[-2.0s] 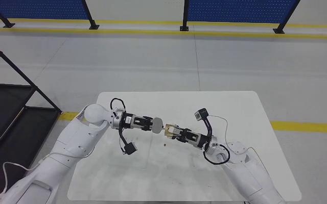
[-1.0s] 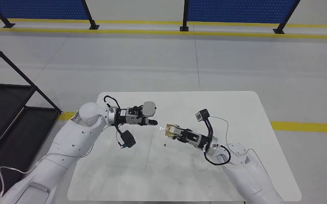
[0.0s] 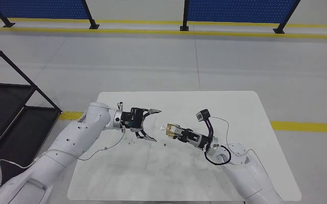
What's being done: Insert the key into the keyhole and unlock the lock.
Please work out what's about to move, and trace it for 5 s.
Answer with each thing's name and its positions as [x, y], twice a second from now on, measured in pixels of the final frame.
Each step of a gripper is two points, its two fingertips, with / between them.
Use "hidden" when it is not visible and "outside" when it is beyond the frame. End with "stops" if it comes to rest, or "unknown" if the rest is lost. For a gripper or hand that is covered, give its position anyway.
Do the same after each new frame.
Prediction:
robot's left gripper: [161, 109]/[155, 143] [160, 114]/[157, 143] [160, 112]/[158, 139] [156, 111]/[154, 125] [156, 130]/[152, 126] [158, 127]/[157, 125] [157, 126]/[161, 126] [160, 128]/[161, 128] [162, 129]/[163, 130] stops

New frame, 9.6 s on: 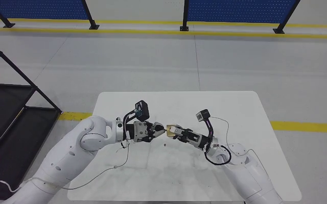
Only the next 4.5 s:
brass padlock: [175, 131] [175, 131] [176, 130] [176, 130] [176, 130] [178, 130] [179, 130] [181, 136] [182, 142] [177, 142]
small silver key: [166, 130] [166, 130] [166, 130] [166, 131] [167, 131] [169, 129] [170, 127] [175, 134] [177, 140] [175, 137]
robot's left gripper: [165, 130]/[165, 130] [165, 130]/[165, 131] [165, 130]/[165, 130] [165, 131]/[165, 132] [165, 131]/[165, 131] [136, 106]/[147, 130] [124, 104]/[137, 131] stops
robot's right gripper: [169, 129]/[169, 129] [169, 129]/[169, 129] [169, 129]/[169, 129] [169, 129]/[169, 129] [169, 129]/[169, 129] [169, 129]/[169, 129] [170, 127]/[170, 127] [176, 135]/[177, 135] [179, 141]/[179, 141] [176, 132]/[192, 141]

